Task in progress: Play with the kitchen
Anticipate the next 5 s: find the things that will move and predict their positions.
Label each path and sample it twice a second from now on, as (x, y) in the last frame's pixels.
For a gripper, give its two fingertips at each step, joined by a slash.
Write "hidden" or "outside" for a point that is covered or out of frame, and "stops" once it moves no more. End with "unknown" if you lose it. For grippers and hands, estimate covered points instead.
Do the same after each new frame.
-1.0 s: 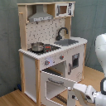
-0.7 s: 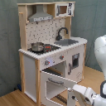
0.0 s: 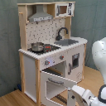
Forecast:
white toy oven door with window: (58, 93) (58, 93) (58, 93) (58, 93) (59, 91) (60, 90) (60, 89) (59, 87) (59, 86) (58, 84) (56, 82)
gripper: (69, 90)/(72, 97) (70, 89)/(72, 97) (71, 87)/(73, 95) (72, 84)/(73, 92) (73, 84)/(75, 92) (73, 83)/(75, 90) (73, 80)/(75, 88) (72, 77)/(74, 85) (68, 74)/(70, 83) (65, 71)/(67, 80) (62, 68)/(64, 76)

